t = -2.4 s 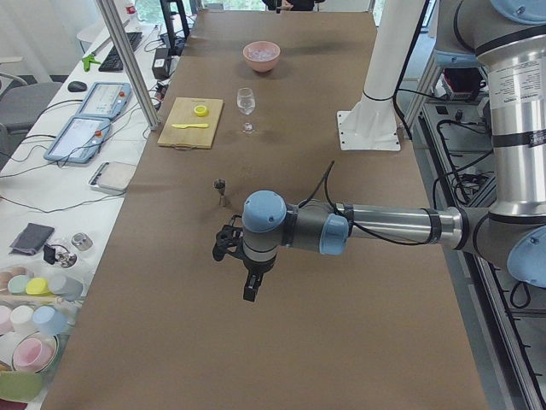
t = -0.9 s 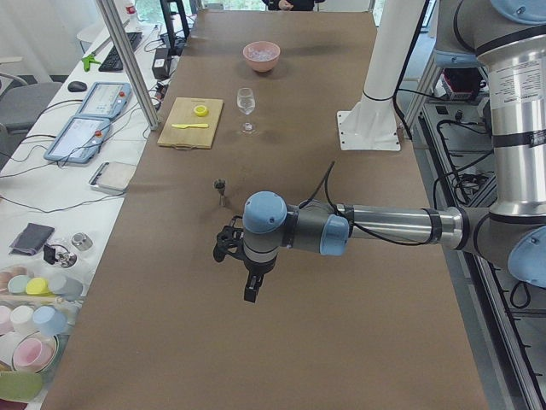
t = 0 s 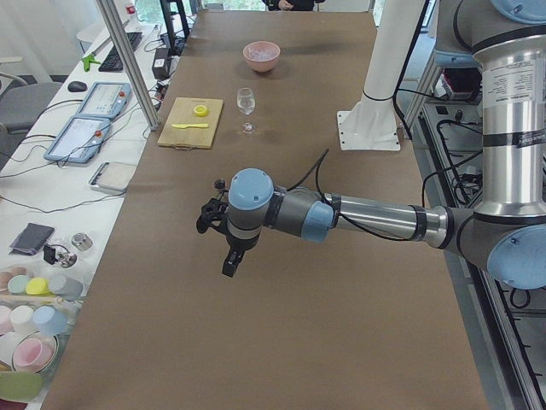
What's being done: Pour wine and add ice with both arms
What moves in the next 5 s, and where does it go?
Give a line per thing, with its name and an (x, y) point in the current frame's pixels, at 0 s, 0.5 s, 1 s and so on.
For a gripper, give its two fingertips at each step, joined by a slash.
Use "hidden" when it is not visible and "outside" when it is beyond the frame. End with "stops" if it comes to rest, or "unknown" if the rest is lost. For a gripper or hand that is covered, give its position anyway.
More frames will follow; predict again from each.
robot's left gripper: (231, 271)/(245, 244) (203, 238)/(221, 214) (196, 195)/(211, 173) (209, 171)/(217, 151) (216, 171)/(218, 152) (217, 179)/(215, 161) (216, 181)/(212, 163) (216, 186)/(213, 168) (217, 190)/(214, 173) (218, 193)/(215, 177) (219, 198)/(215, 182)

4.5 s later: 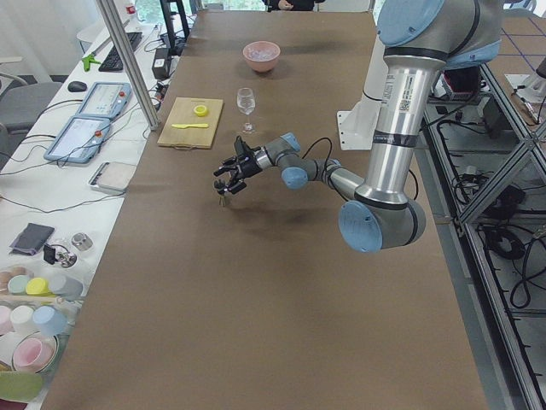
steel jigger: (221, 192) (221, 192) (221, 192) (221, 192) (222, 192) (222, 192) (227, 182) (234, 167) (242, 153) (247, 144) (253, 136)
robot's left gripper: (218, 193)/(215, 176) (219, 197)/(215, 181) (218, 203)/(215, 187) (217, 203)/(215, 188) (216, 202)/(215, 194) (217, 201)/(216, 196) (218, 192)/(218, 188) (224, 174)/(225, 170) (236, 158)/(238, 154) (243, 151)/(246, 149) (251, 146)/(255, 143)

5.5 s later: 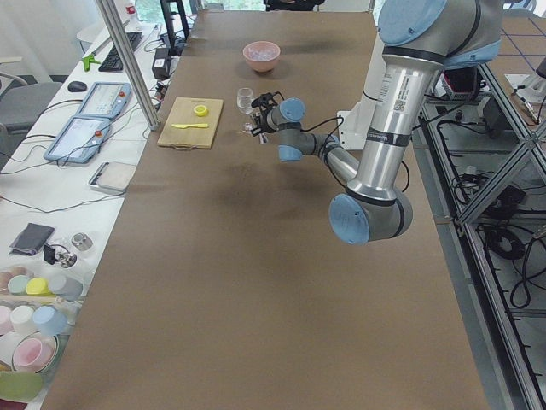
steel jigger: (258, 127) (258, 113) (258, 105) (258, 103) (258, 103) (257, 102) (257, 101) (257, 101) (256, 100) stops
robot's left gripper: (256, 132)/(259, 130) (254, 117)/(258, 115) (255, 110)/(259, 108) (256, 109)/(260, 108) (256, 110)/(260, 109) (256, 108)/(259, 106) (255, 107)/(259, 105) (255, 106)/(259, 104) (254, 106)/(258, 104) stops

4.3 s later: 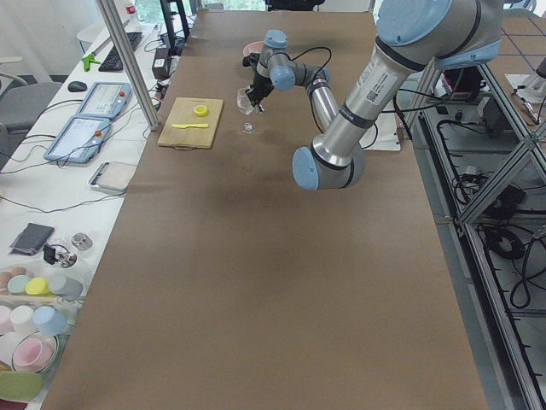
steel jigger: (255, 100) (254, 98) (253, 96) (251, 95) (249, 94) (247, 93) (245, 90) (244, 89) (245, 90) stops
robot's left gripper: (253, 107)/(257, 105) (251, 107)/(255, 106) (251, 103)/(255, 102) (250, 103)/(254, 102) (247, 104)/(251, 104) (243, 103)/(248, 103) (241, 101)/(245, 101) (238, 100)/(243, 100) (243, 98)/(247, 100) stops

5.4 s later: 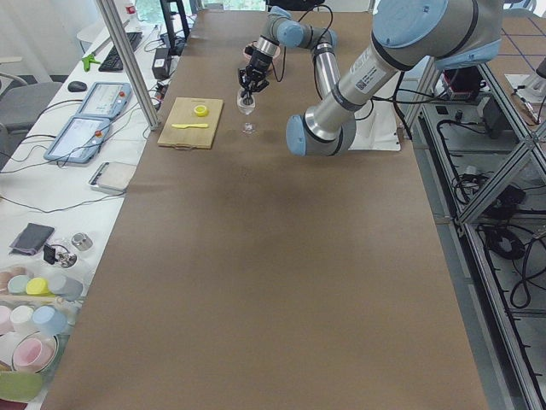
steel jigger: (247, 91) (243, 88) (238, 87) (226, 97) (224, 110) (224, 123) (224, 136) (220, 153) (217, 172) (222, 185) (230, 195)
robot's left gripper: (242, 99)/(247, 101) (241, 96)/(246, 97) (235, 93)/(239, 95) (223, 104)/(228, 104) (218, 126)/(223, 125) (226, 140)/(230, 137) (223, 144)/(225, 140) (214, 161)/(215, 156) (212, 182)/(211, 177) (217, 197)/(216, 193) (226, 204)/(225, 200)

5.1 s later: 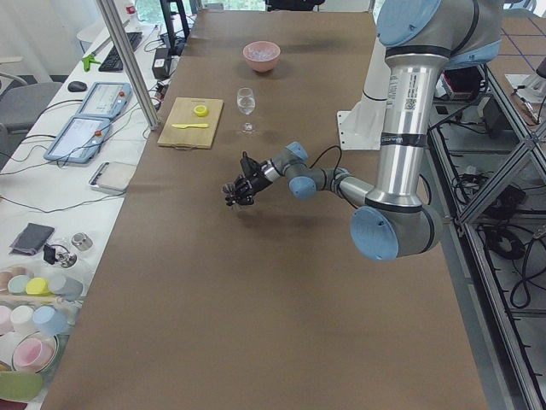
robot's left gripper: (227, 205)/(226, 201) (229, 207)/(228, 203) (230, 207)/(229, 203) (231, 208)/(229, 198) (234, 207)/(230, 191) (237, 203)/(236, 187) (236, 194)/(237, 178) (229, 200)/(234, 184) (210, 220)/(224, 205) (205, 245)/(223, 225) (219, 278)/(231, 250)

